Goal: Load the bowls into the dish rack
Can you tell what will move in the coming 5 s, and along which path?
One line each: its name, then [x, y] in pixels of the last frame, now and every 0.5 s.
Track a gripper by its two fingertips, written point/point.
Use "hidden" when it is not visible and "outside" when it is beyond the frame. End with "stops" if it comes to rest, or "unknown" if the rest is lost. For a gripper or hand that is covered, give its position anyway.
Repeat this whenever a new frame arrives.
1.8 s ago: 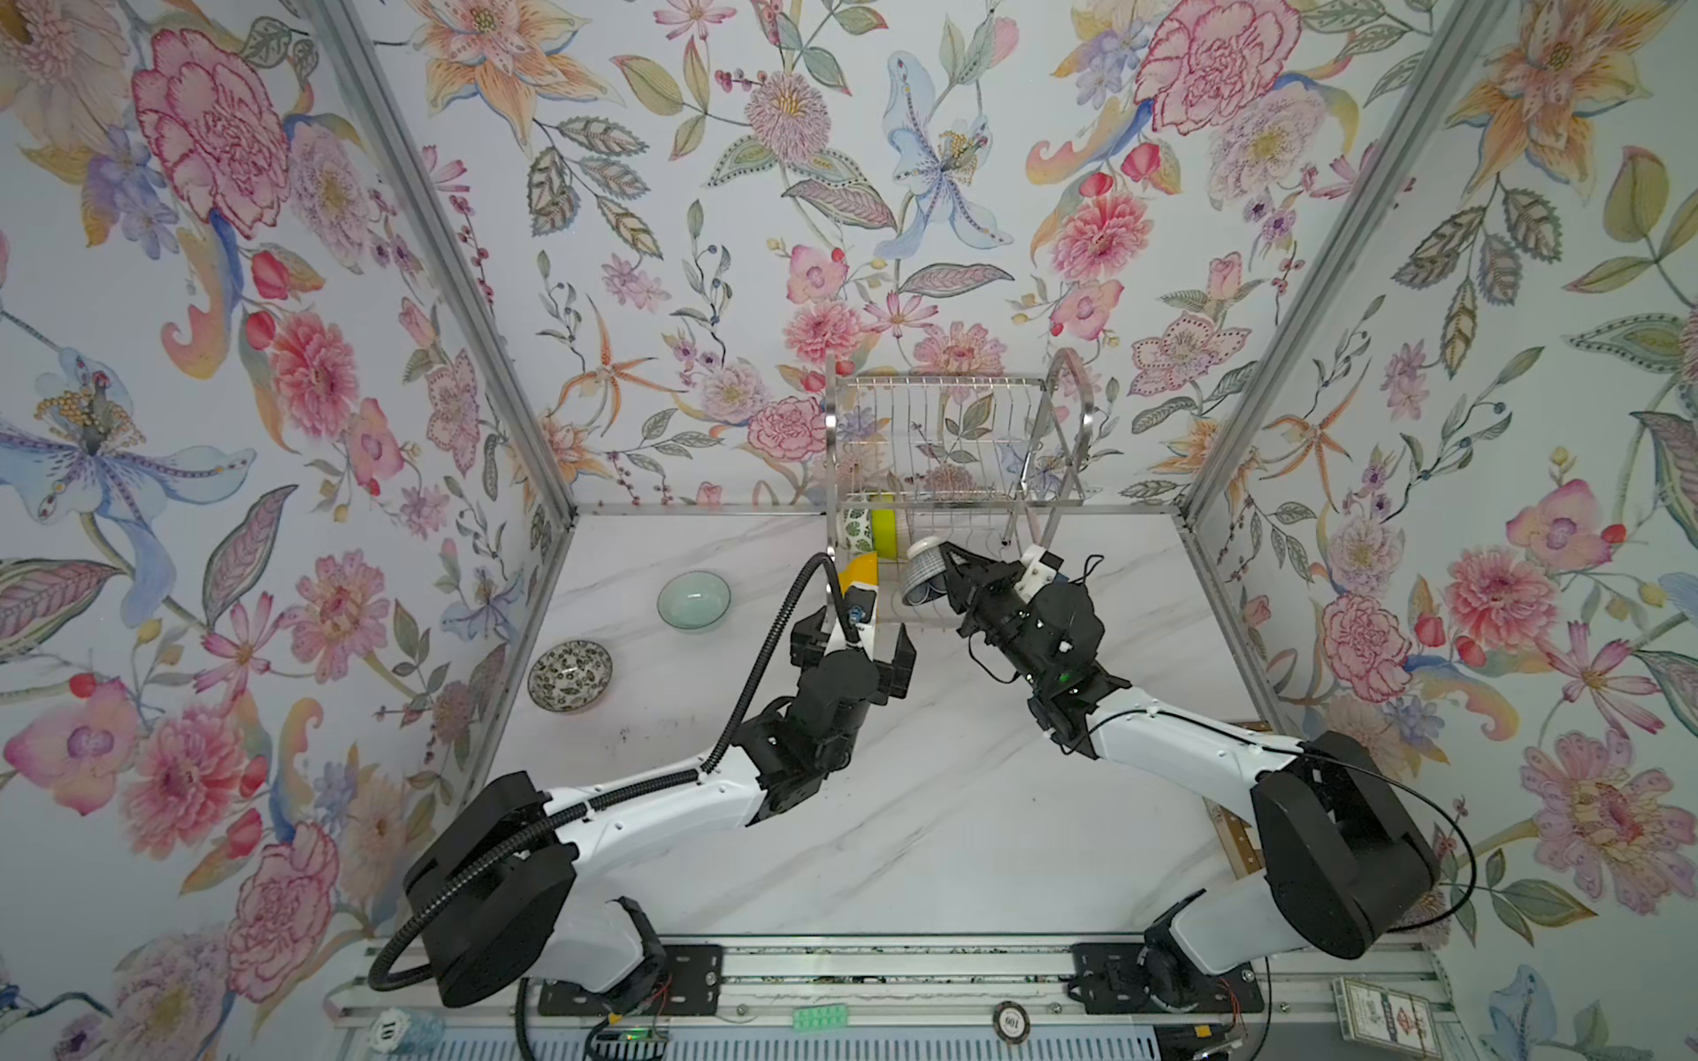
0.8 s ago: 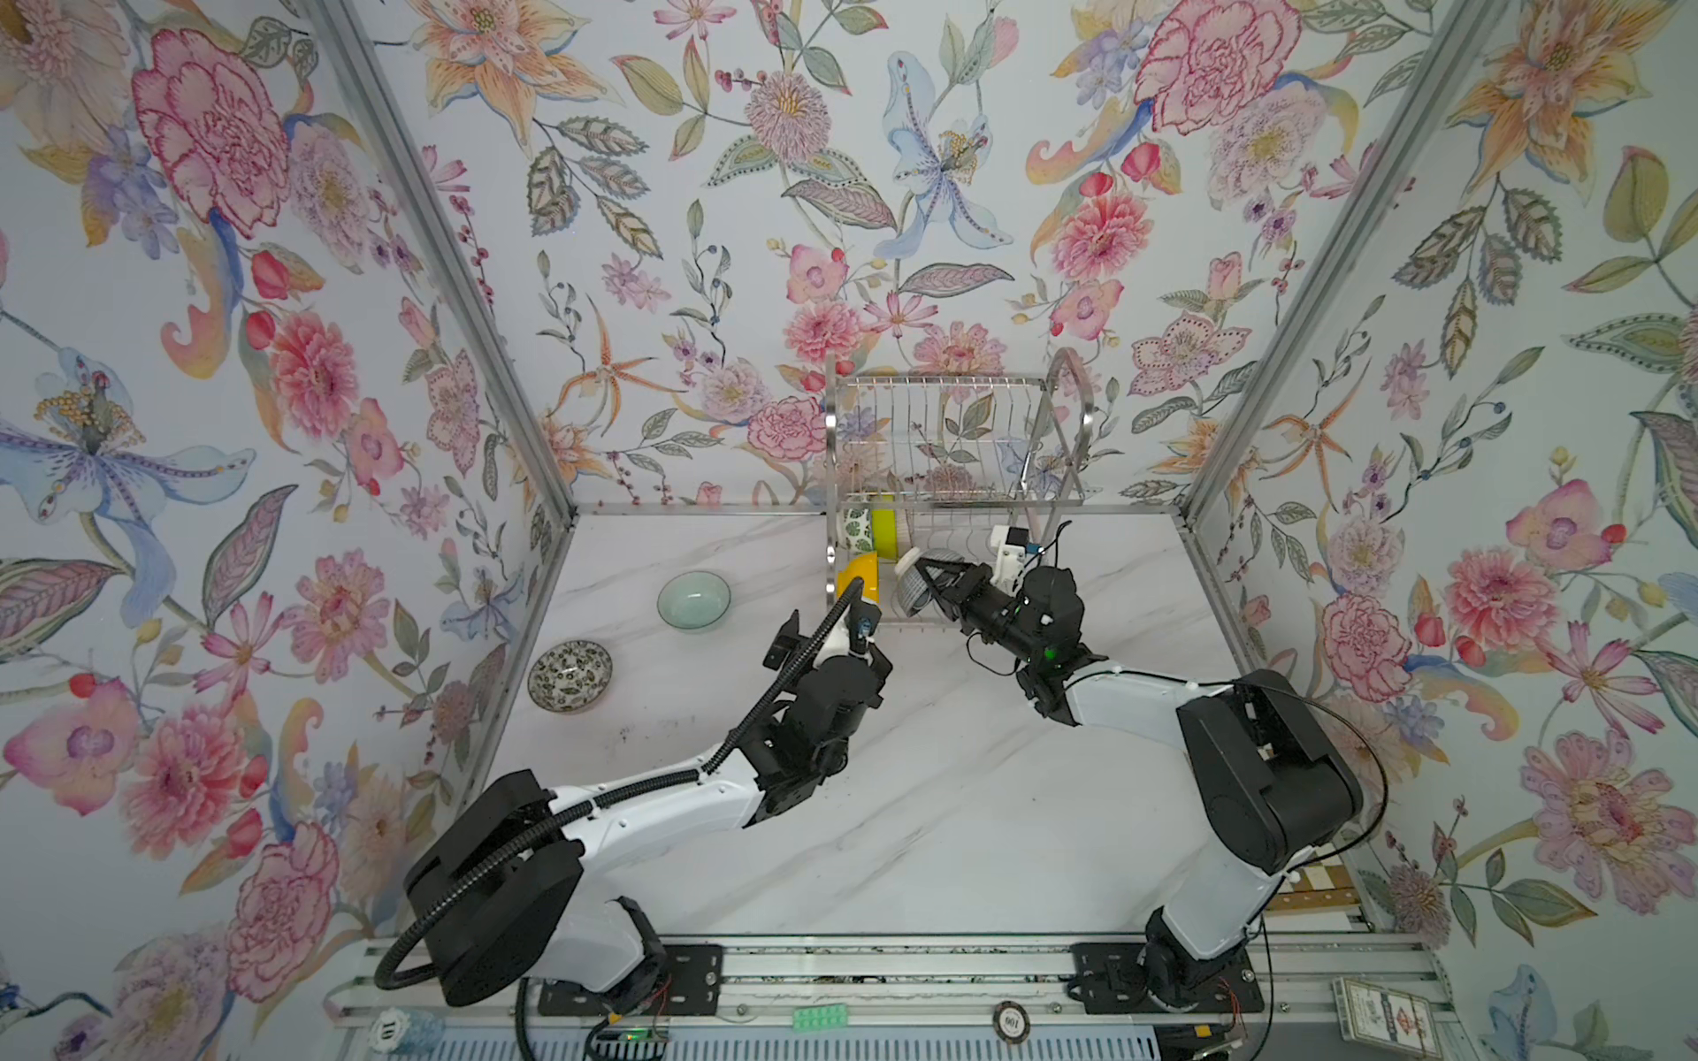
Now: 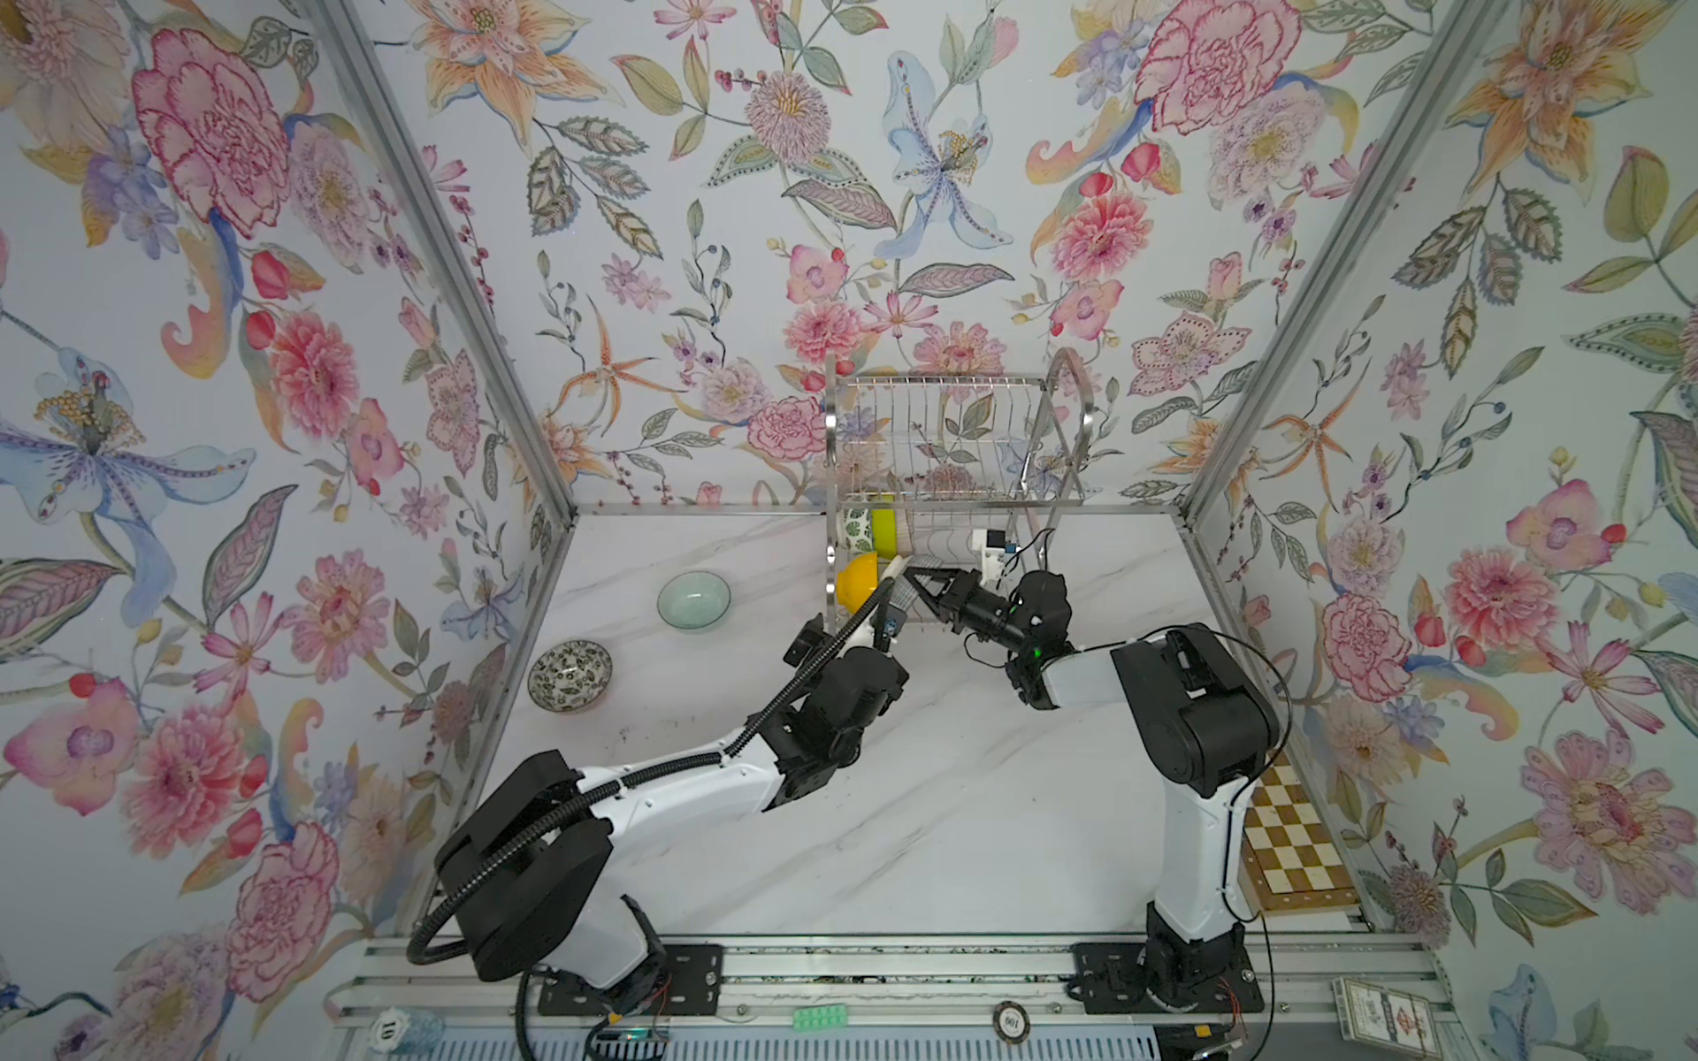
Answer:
robot's left gripper: [820, 617]/[881, 650] [818, 619]/[880, 653] [816, 619]/[878, 653] [814, 621]/[875, 655] [810, 621]/[873, 655] [810, 622]/[872, 655] [808, 623]/[871, 656] [805, 624]/[869, 657] [800, 623]/[865, 655] [793, 626]/[860, 657] [788, 630]/[855, 659]

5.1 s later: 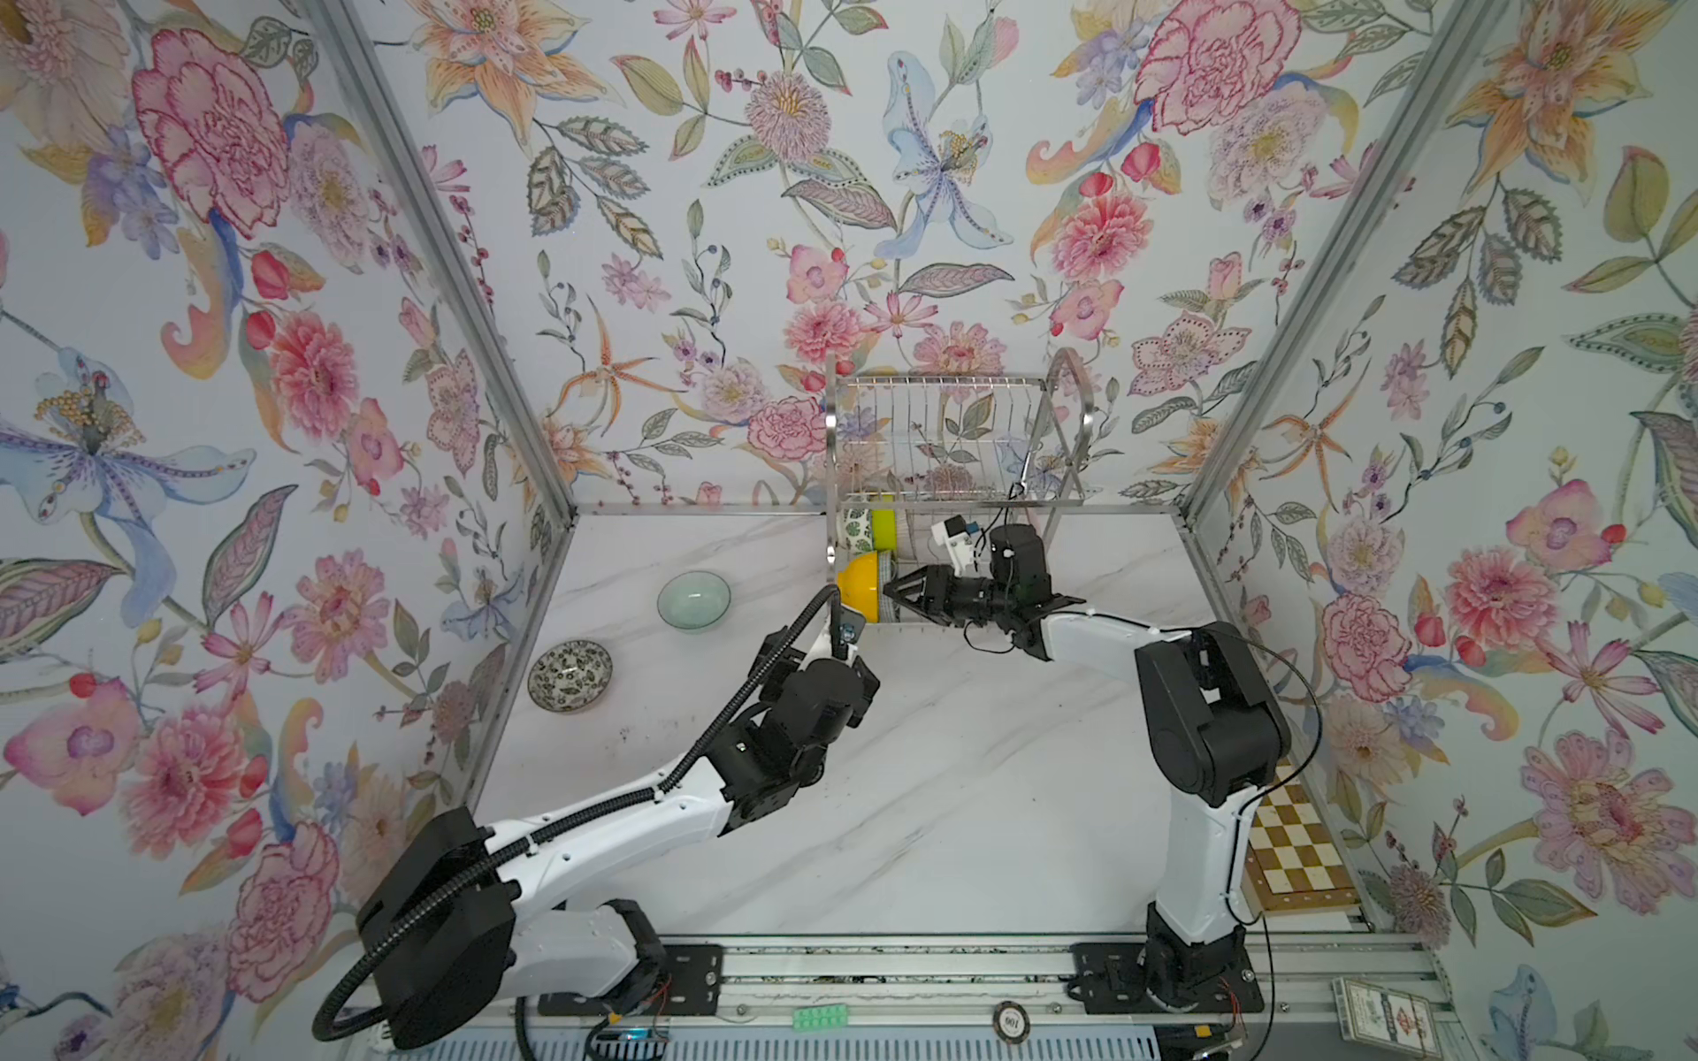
pale green bowl: [692, 599] [692, 599] [692, 599] [692, 599] [692, 599] [691, 608] [687, 629] hidden hidden hidden [897, 714]
robot's left gripper: [786, 630]/[854, 660] [782, 638]/[851, 664] [735, 632]/[808, 641] [682, 599]/[750, 590] [711, 588]/[749, 586] [728, 599]/[733, 599] [730, 642]/[735, 642] [859, 725]/[864, 726] [923, 725]/[928, 727] [908, 716]/[950, 735] [846, 639]/[916, 662]
robot's right gripper: [885, 588]/[895, 595] [906, 591]/[923, 599] [906, 623]/[947, 616] [870, 657]/[924, 635] [848, 672]/[905, 645] [852, 668]/[910, 642] [877, 656]/[942, 637] [994, 604]/[1062, 611] [1057, 617]/[1120, 641] [1056, 624]/[1116, 650] [1045, 623]/[1104, 649]

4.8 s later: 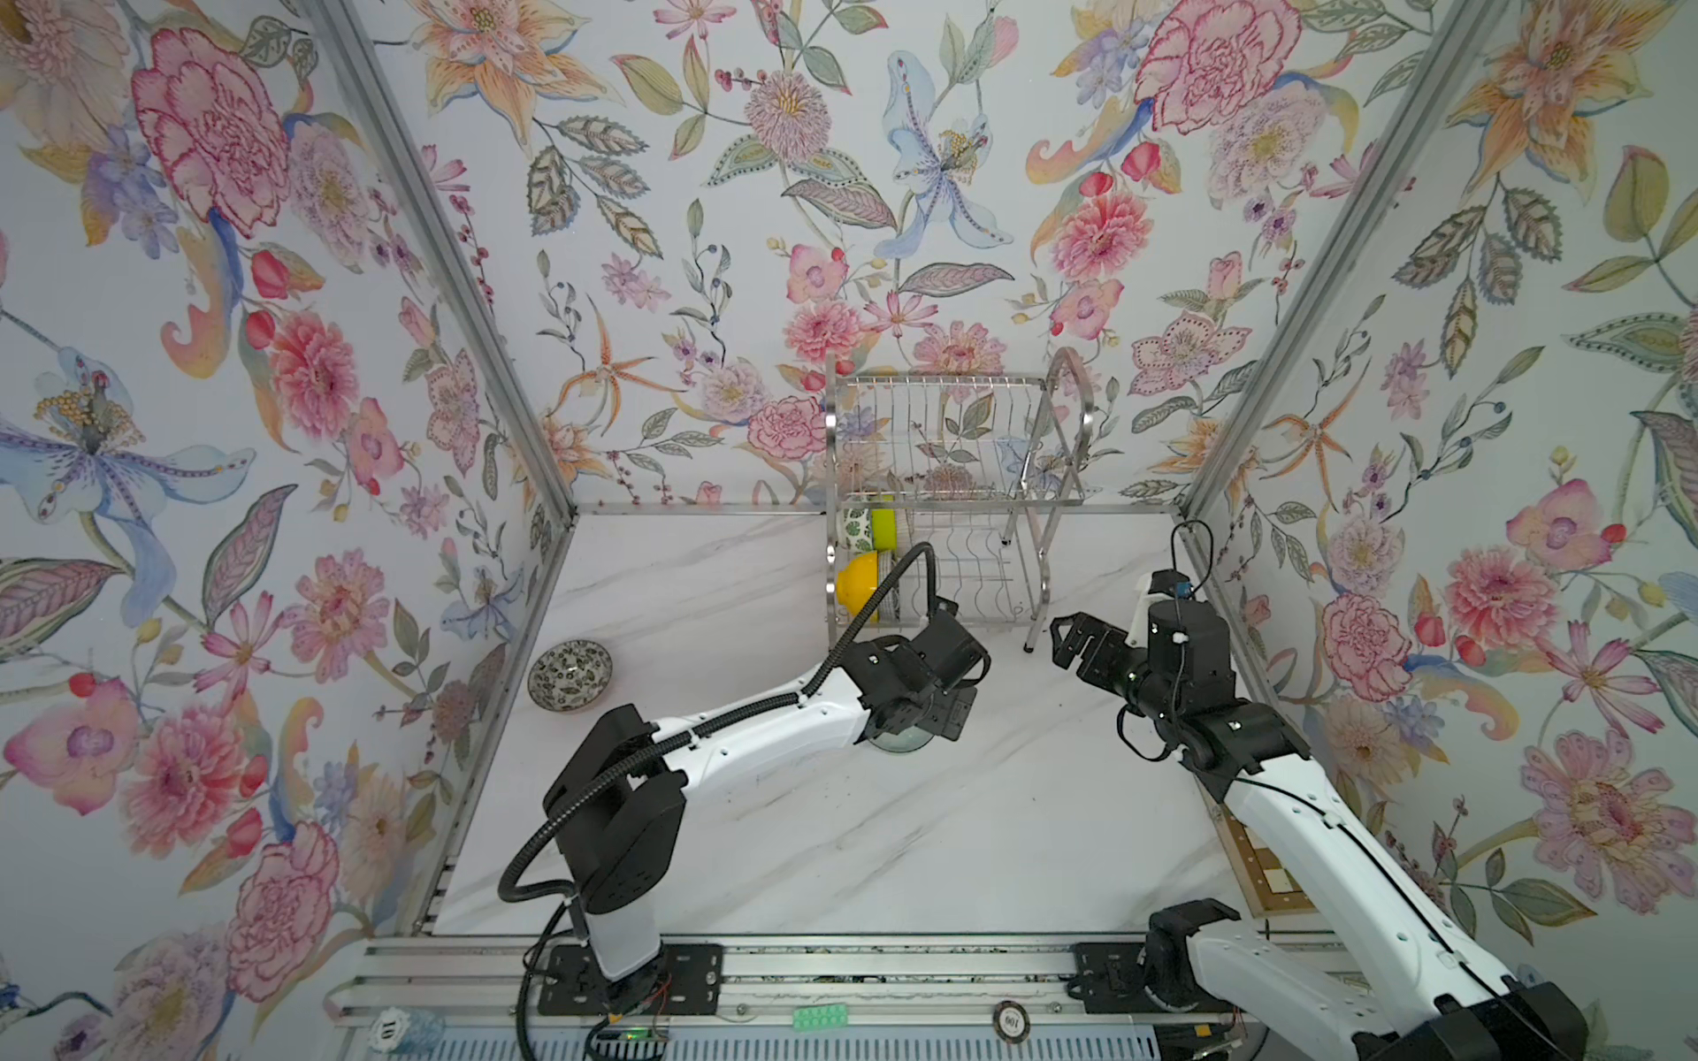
pale green bowl: [897, 714] [897, 714] [897, 714] [897, 714] [914, 699] [947, 665] [949, 648] [929, 653] [898, 655] [865, 643] [865, 623]
robot's left gripper: [885, 671]/[951, 700] [779, 638]/[851, 654] [750, 691]/[818, 685] [772, 725]/[824, 699] [806, 728]/[850, 699] [870, 682]/[919, 668] [880, 656]/[920, 652] [891, 650]/[901, 649] [869, 659]/[875, 658] [805, 636]/[812, 635] [819, 623]/[826, 623]
robot's right gripper: [1054, 624]/[1114, 650] [999, 642]/[1057, 661] [935, 691]/[984, 697] [918, 717]/[947, 718] [936, 710]/[940, 710] [989, 656]/[993, 657] [981, 640]/[985, 640] [963, 649]/[968, 650] [941, 634]/[976, 642] [1022, 592]/[1053, 639] [996, 573]/[987, 636]

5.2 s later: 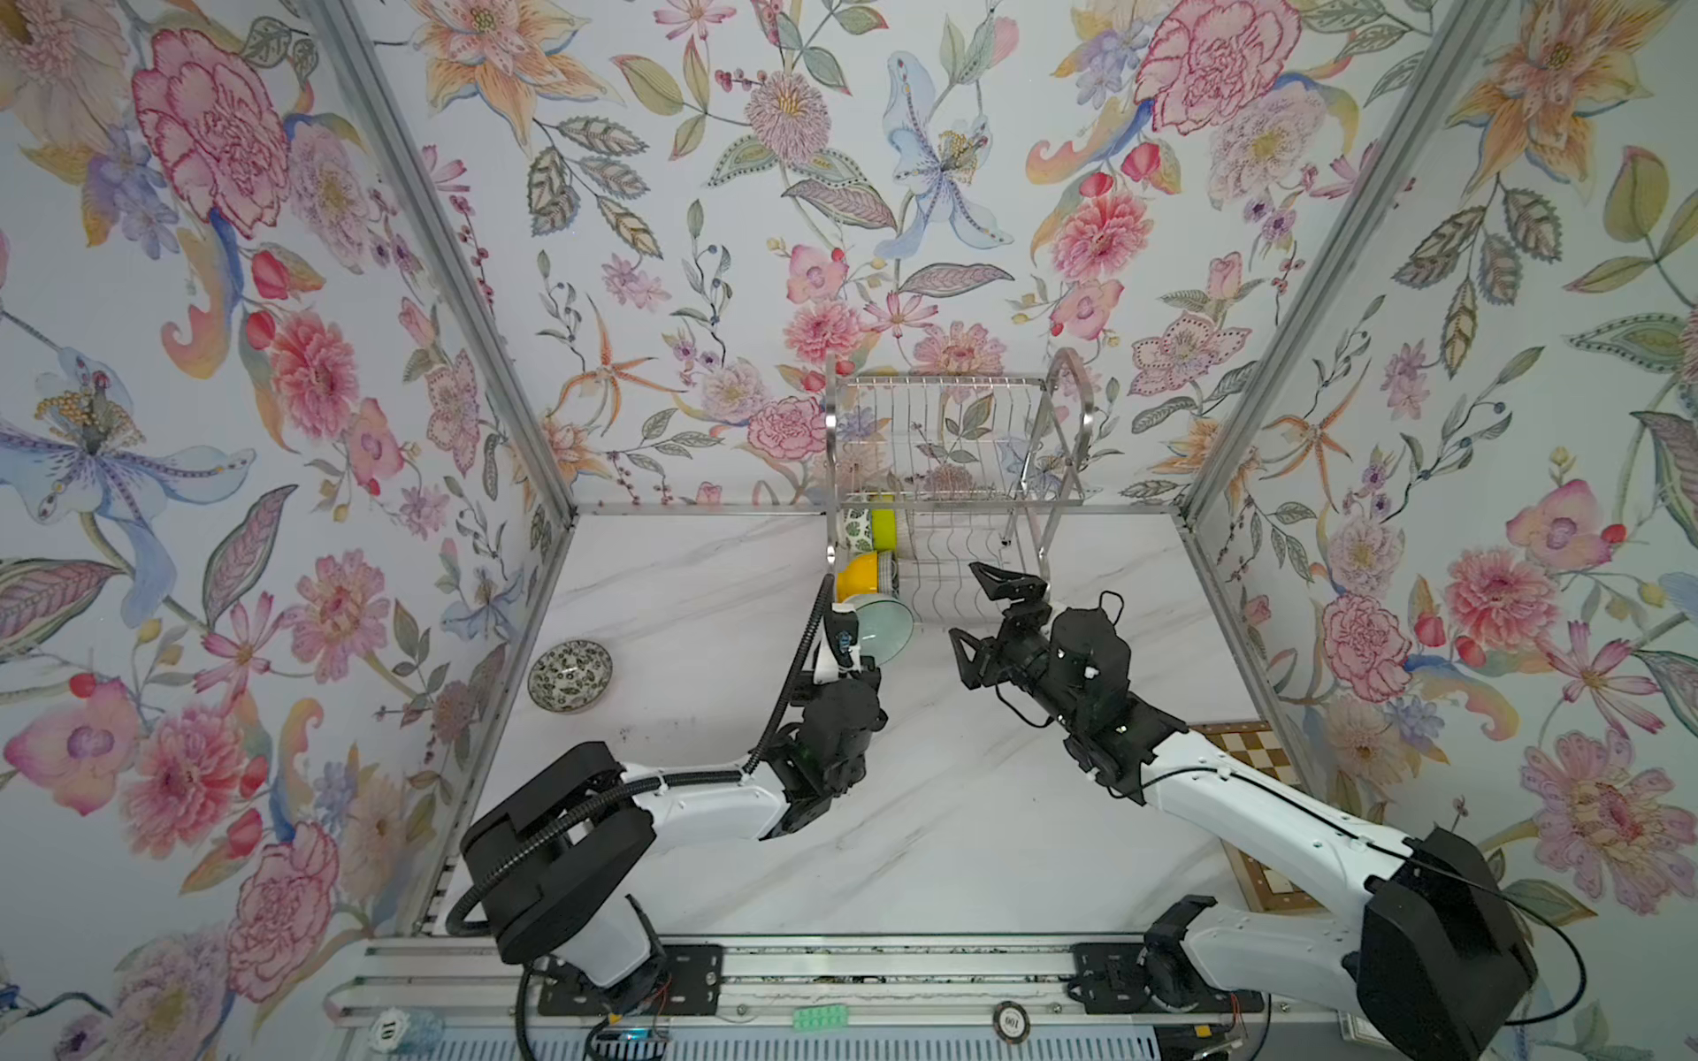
pale green bowl: [875, 629] [888, 628] [885, 624] [884, 619] [882, 615] [886, 618] [934, 610] [958, 589] [938, 578] [923, 576] [915, 584]
robot's left gripper: [829, 626]/[836, 626] [846, 625]/[853, 625] [844, 621]/[851, 622] [841, 623]/[848, 623] [837, 628]/[855, 630] [815, 629]/[873, 633] [798, 638]/[872, 647] [833, 609]/[903, 636] [836, 595]/[899, 628] [824, 589]/[886, 621] [821, 588]/[884, 619]
robot's right gripper: [974, 565]/[953, 628] [934, 559]/[907, 610] [909, 560]/[892, 589] [891, 580]/[887, 588] [894, 581]/[891, 586] [905, 586]/[903, 589] [952, 582]/[951, 585] [957, 573]/[958, 575] [944, 563]/[945, 564] [924, 560]/[925, 561] [909, 566]/[910, 567]

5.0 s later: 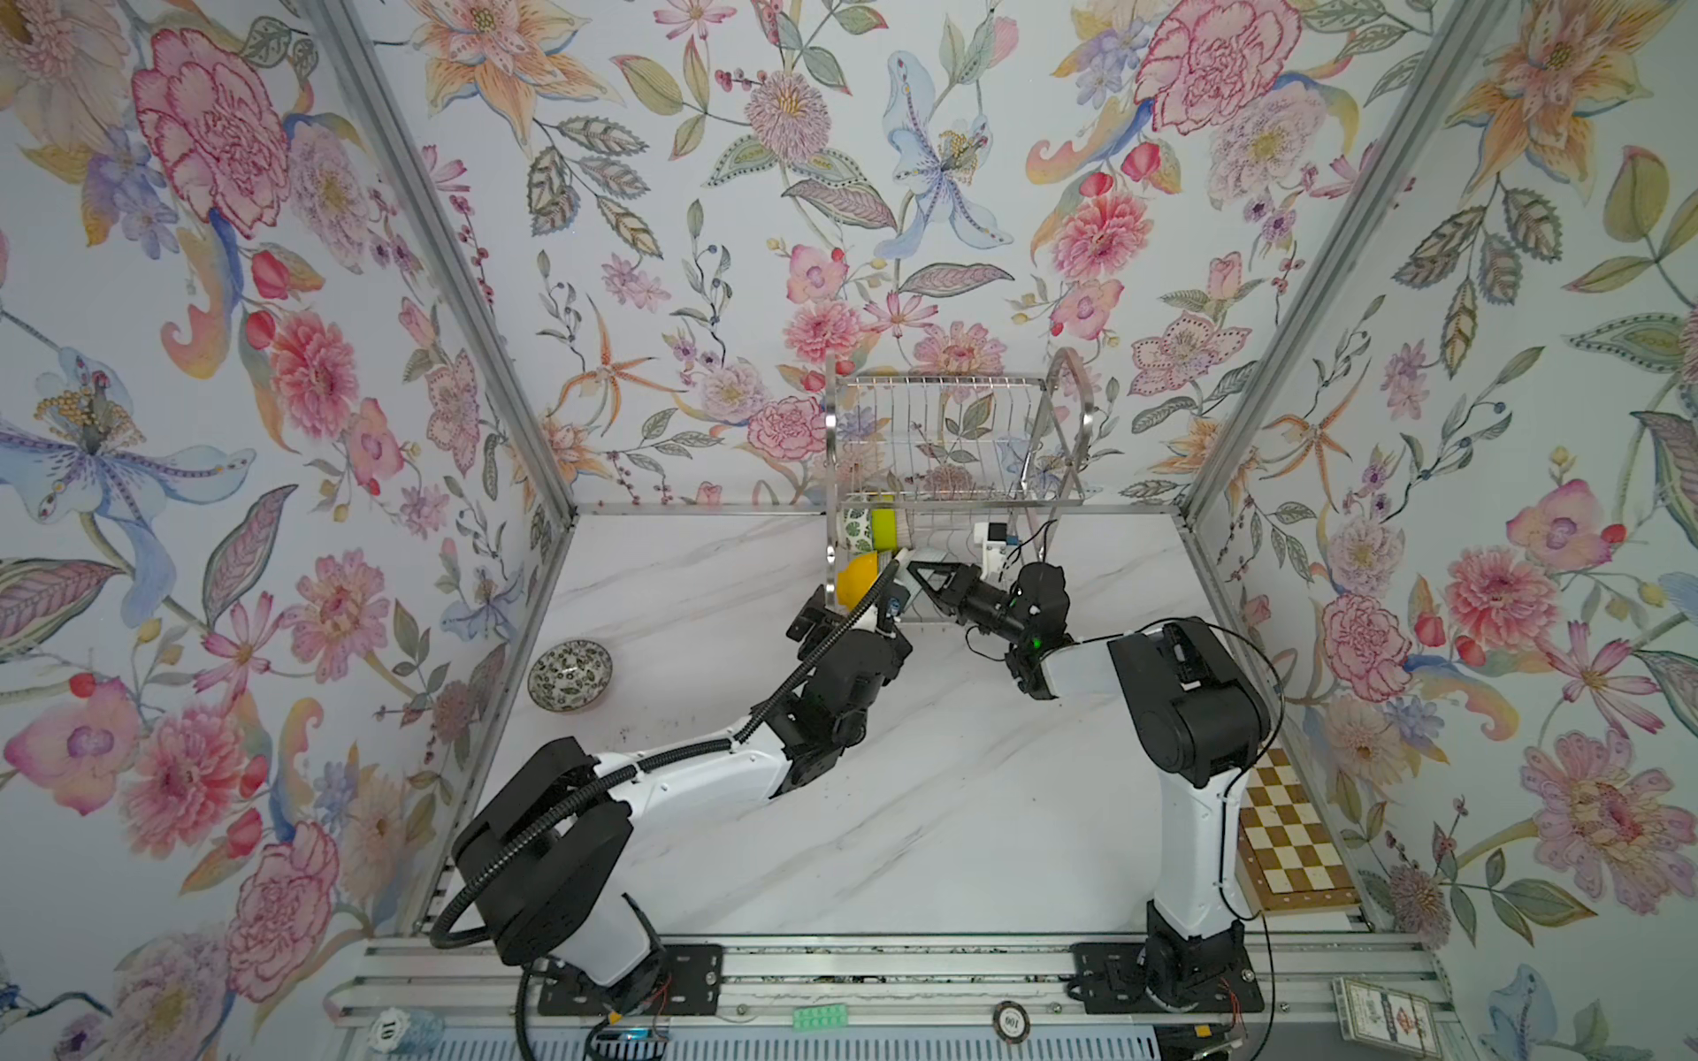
robot's left gripper: [821, 588]/[884, 619] [817, 596]/[879, 626] [811, 597]/[875, 625] [808, 597]/[873, 626] [804, 600]/[870, 627] [800, 598]/[869, 624] [795, 601]/[864, 625] [788, 602]/[860, 625] [775, 613]/[846, 631] [676, 645]/[748, 639] [588, 681]/[654, 656]
robot's right gripper: [909, 566]/[910, 567] [903, 572]/[903, 573] [901, 573]/[902, 574] [900, 575]/[902, 577] [901, 577]/[903, 580] [901, 578]/[905, 582] [900, 575]/[906, 580] [906, 572]/[914, 580] [922, 582]/[938, 594] [908, 599]/[937, 600] [823, 647]/[867, 626]

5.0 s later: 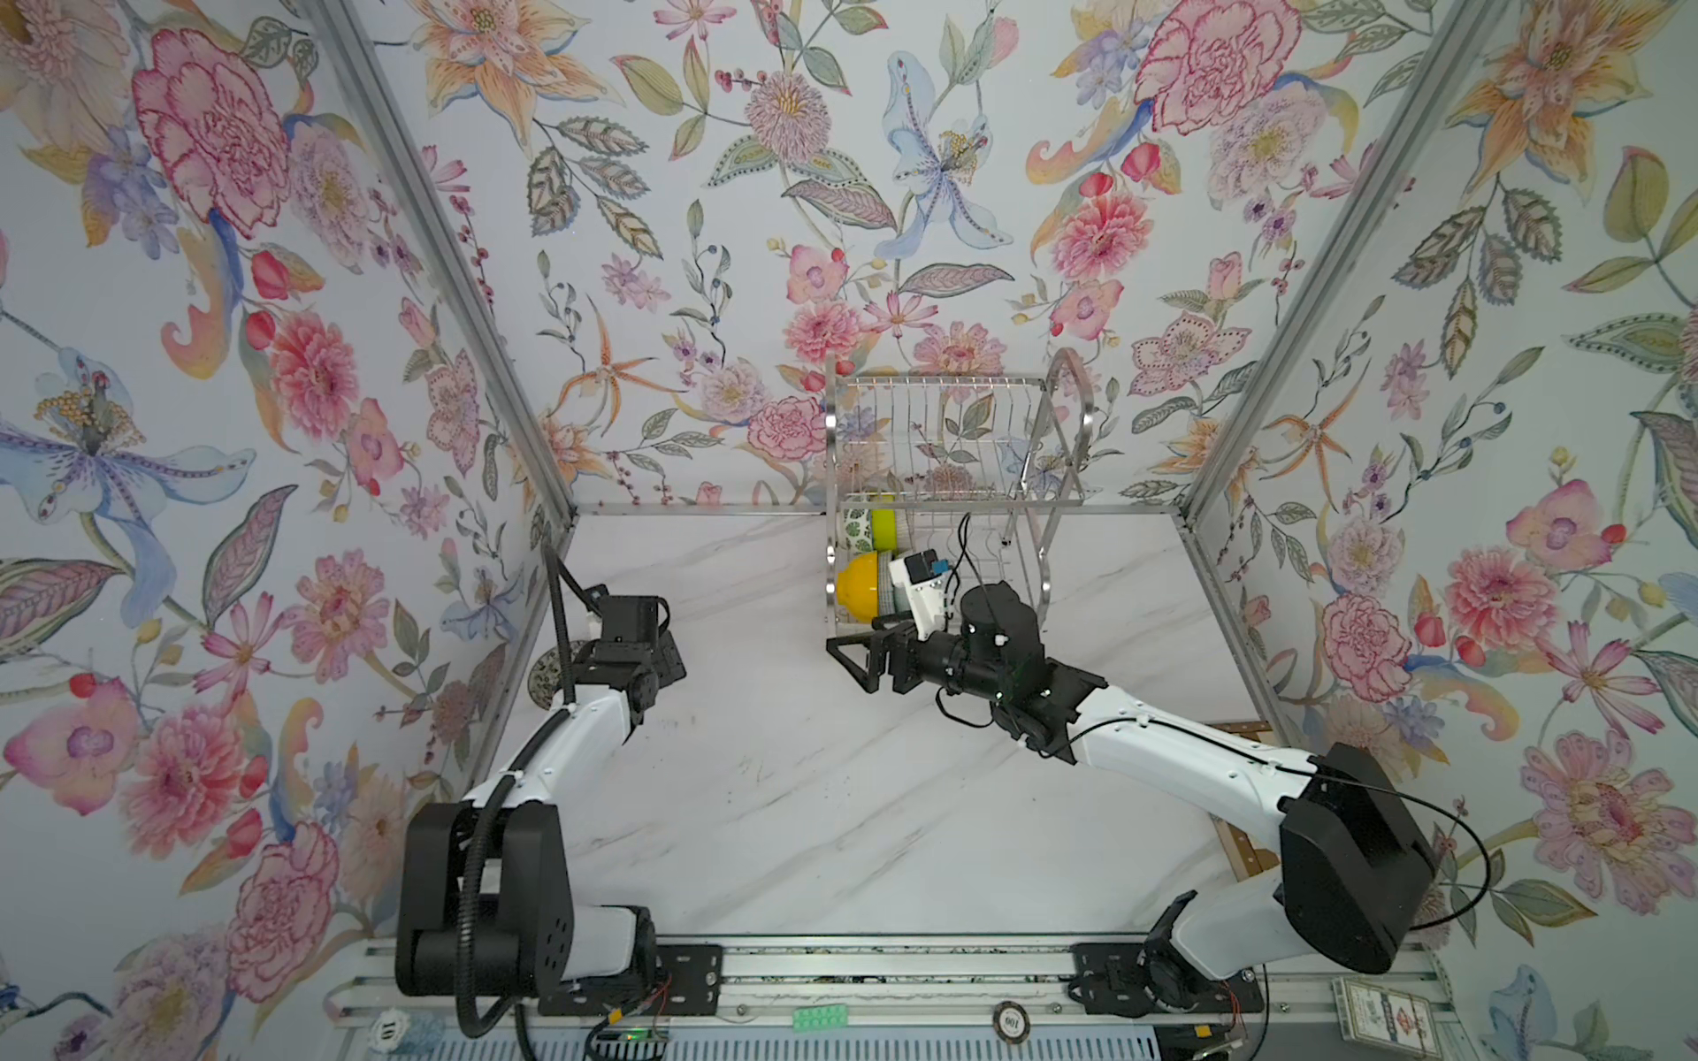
black and white patterned bowl: [570, 674] hidden [570, 674] hidden hidden hidden hidden [905, 724] stops
robot's left gripper: [590, 679]/[657, 655] [579, 677]/[617, 661] [602, 663]/[607, 661] [719, 642]/[724, 640] [861, 719]/[867, 720] [937, 731]/[942, 733] [933, 737]/[948, 745] [925, 725]/[956, 743] [862, 646]/[926, 661] [780, 687]/[842, 677] [798, 710]/[848, 691]
robot's right gripper: [828, 645]/[871, 624] [814, 671]/[863, 647] [825, 674]/[874, 651] [901, 641]/[956, 628] [994, 609]/[1054, 615] [1027, 613]/[1083, 632] [1031, 623]/[1085, 645] [1035, 623]/[1087, 647] [1020, 638]/[1075, 662] [944, 676]/[994, 678] [921, 718]/[941, 716]

